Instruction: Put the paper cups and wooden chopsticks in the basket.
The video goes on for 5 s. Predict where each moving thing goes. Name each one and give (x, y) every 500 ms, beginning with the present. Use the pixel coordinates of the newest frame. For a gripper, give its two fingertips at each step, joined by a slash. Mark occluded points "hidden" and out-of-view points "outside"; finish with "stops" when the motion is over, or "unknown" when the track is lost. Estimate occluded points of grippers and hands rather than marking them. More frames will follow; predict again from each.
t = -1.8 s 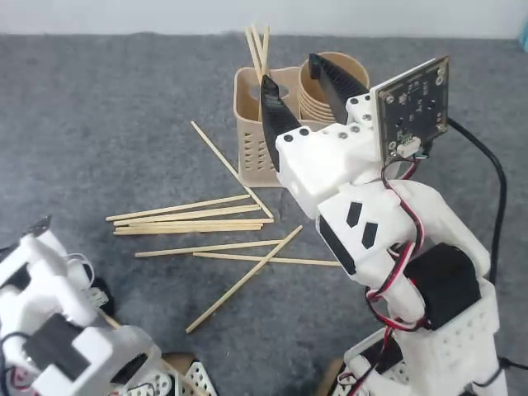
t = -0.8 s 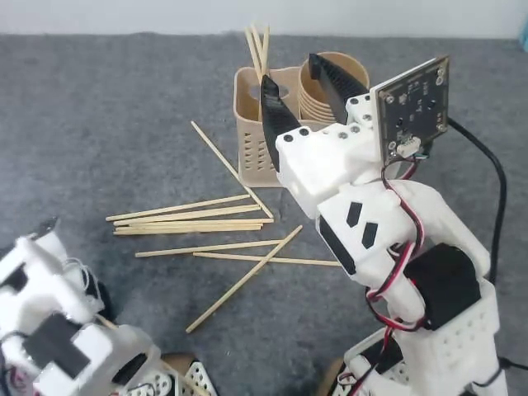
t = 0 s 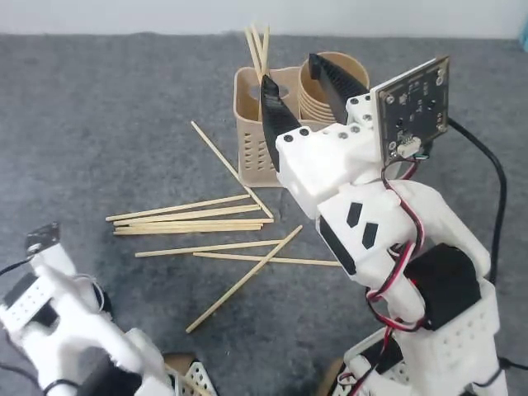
wooden chopstick: (152, 356) (154, 338) (154, 338) (154, 338) (154, 338) (154, 338) (153, 332) (163, 310) (189, 287) stops
left gripper: (87, 326)/(107, 323) (70, 322)/(95, 318) outside outside outside outside outside outside outside outside outside
right gripper: (266, 76)/(312, 54) (275, 86)/(322, 64) (243, 219)/(285, 206) (221, 313)/(242, 292) (212, 350)/(227, 322) (210, 348)/(219, 325) (210, 339)/(212, 331) (212, 330)/(215, 323) (223, 302)/(227, 293) (230, 303)/(236, 284) (220, 306)/(229, 283)

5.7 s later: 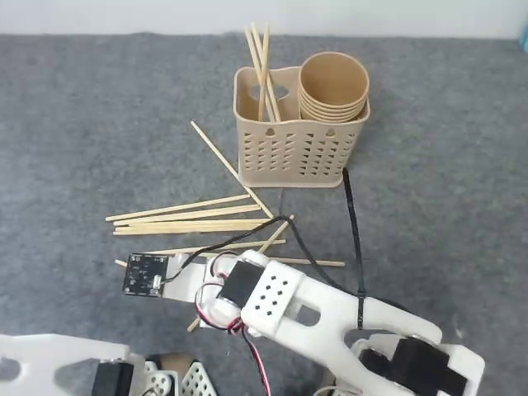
wooden chopstick: (188, 288) (188, 288) (188, 288) (207, 191) (225, 95) (262, 49) (277, 59) (280, 80) (295, 94) stops
left gripper: outside outside outside outside outside outside outside (93, 207)/(131, 208) (179, 252)/(207, 273) (202, 272)/(228, 295) (207, 281)/(232, 302)
right gripper: (206, 310)/(219, 280) (198, 303)/(207, 283) (192, 294)/(196, 286) (206, 189)/(214, 185) (220, 85)/(232, 83) (255, 25)/(268, 24) (272, 25)/(290, 22) (289, 45)/(323, 38) (341, 83)/(387, 80) (366, 147)/(408, 147) (368, 165)/(408, 165)

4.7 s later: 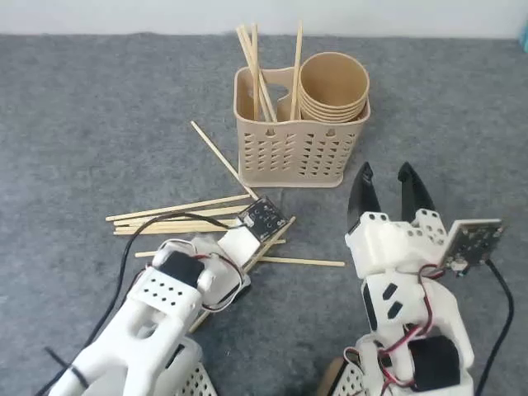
wooden chopstick: (242, 274) (242, 274) (242, 275) (241, 272) (233, 240) (200, 130) (221, 51) (259, 51) (264, 72) (265, 81) (265, 87)
left gripper: (208, 276)/(234, 299) (206, 285)/(230, 304) (220, 285)/(235, 297) (226, 281)/(235, 287) (221, 251)/(228, 254) (192, 148)/(205, 148) (180, 2)/(195, 0) (251, 28)/(263, 28) (227, 27)/(269, 34) outside outside
right gripper: (366, 163)/(406, 163) (370, 167)/(410, 166) (369, 168)/(409, 167) (369, 169)/(408, 169) (367, 171)/(407, 170) (363, 174)/(402, 174) (361, 177)/(399, 177) (361, 177)/(399, 177) (358, 181)/(395, 181) (318, 205)/(349, 197) (268, 234)/(292, 216)

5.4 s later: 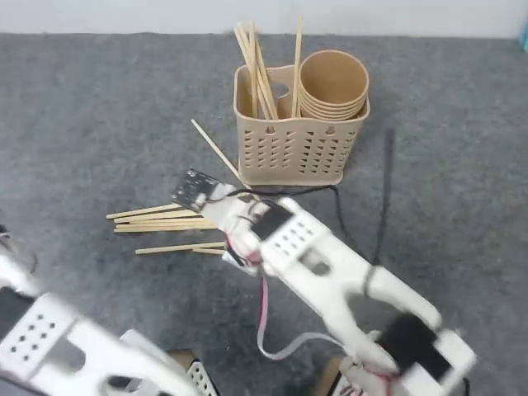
wooden chopstick: (210, 245) (210, 245) (210, 245) (210, 244) (190, 211) (172, 145) (252, 87) (264, 70) (277, 289) stops
wooden chopstick: (269, 256) (269, 256) (269, 256) hidden hidden hidden (271, 232) stops
wooden chopstick: (200, 220) (200, 220) (200, 220) (200, 221) (196, 221) (195, 230) (197, 246) stops
wooden chopstick: (189, 224) (189, 224) (189, 224) (188, 225) (173, 199) (158, 137) (247, 77) (264, 54) (263, 73) (280, 100) (280, 100)
wooden chopstick: (187, 228) (187, 228) (187, 228) (187, 229) (170, 202) (154, 139) (243, 78) (261, 54) (260, 73) (252, 101) (252, 101)
right gripper: (229, 257)/(246, 231) (214, 257)/(231, 229) (208, 255)/(221, 221) (210, 245)/(216, 224) (215, 228)/(220, 215) (221, 188)/(228, 180) (241, 84)/(256, 81) (257, 45)/(272, 41) (256, 56)/(269, 54) (262, 66)/(296, 54) (294, 111)/(333, 105)

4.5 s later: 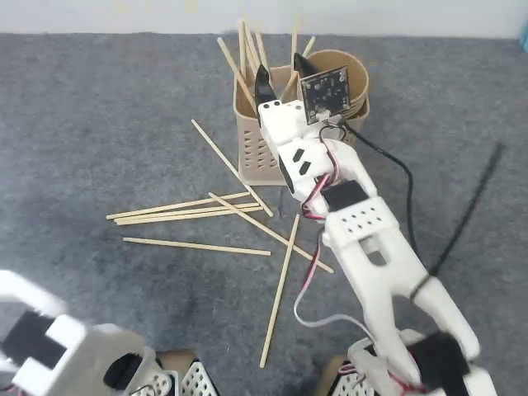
wooden chopstick: (178, 205) (178, 205) (178, 205) (178, 205) (177, 205) (168, 200) (160, 196) (190, 146) (220, 96) (250, 45) (250, 62)
wooden chopstick: (186, 212) (186, 212) (186, 214) (186, 215) (187, 218) (188, 225) (189, 232) stops
wooden chopstick: (190, 216) (190, 216) (190, 218) (190, 220) (190, 222) (192, 228) (193, 233) stops
wooden chopstick: (197, 246) (197, 246) (197, 246) (197, 246) (197, 248) (198, 257) (198, 266) stops
left gripper: outside (70, 198)/(115, 191) (100, 195)/(138, 197) (138, 191)/(167, 205) (168, 188)/(189, 209) (166, 187)/(179, 200) (163, 186)/(169, 192) (190, 128)/(198, 132) (217, 69)/(226, 72) (244, 11)/(255, 12) (200, 63)/(223, 60)
right gripper: (262, 66)/(296, 54) (294, 111)/(333, 105) (298, 149)/(336, 144) (295, 184)/(331, 181) (292, 212)/(327, 210) (294, 211)/(328, 210) (295, 210)/(329, 210) (297, 210)/(331, 209) (298, 210)/(332, 209) (299, 210)/(333, 209) (292, 223)/(325, 223)

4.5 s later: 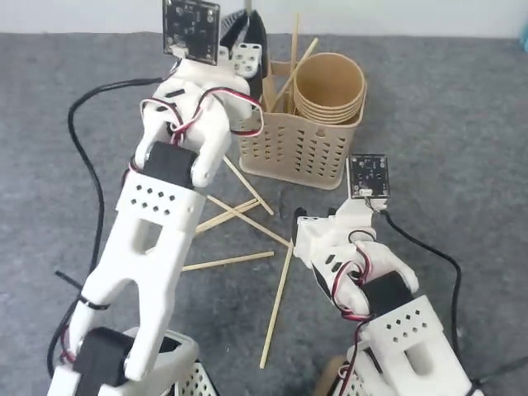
wooden chopstick: (280, 291) (280, 291) (280, 291) (280, 291) (280, 291) (278, 287) (280, 270) (319, 209) (330, 196) (332, 196) (332, 190)
wooden chopstick: (250, 45) (250, 62) (250, 78) (250, 91) stops
wooden chopstick: (189, 232) (189, 232) (189, 232) (189, 232) (189, 232) (189, 232) (189, 232) (189, 232) (189, 230) (184, 221) (178, 235)
wooden chopstick: (193, 233) (193, 233) (193, 233) (193, 233) (193, 233) (193, 233) (193, 233) (193, 233) (193, 232) (187, 224) (178, 240)
left gripper: (244, 11)/(255, 12) (200, 63)/(223, 60) (155, 115)/(192, 109) (121, 159)/(168, 150) (128, 171)/(173, 163) (126, 174)/(171, 166) (120, 183)/(164, 176) (164, 213)/(199, 230) (182, 214)/(208, 235) (197, 208)/(208, 220) (194, 222)/(201, 231)
right gripper: (299, 210)/(333, 209) (292, 223)/(325, 223) (285, 237)/(317, 236) (279, 248)/(309, 248) (280, 250)/(302, 252) (280, 247)/(291, 248) (277, 215)/(287, 216) (329, 158)/(341, 159) (343, 146)/(355, 147) (345, 146)/(356, 148) (346, 142)/(359, 144)

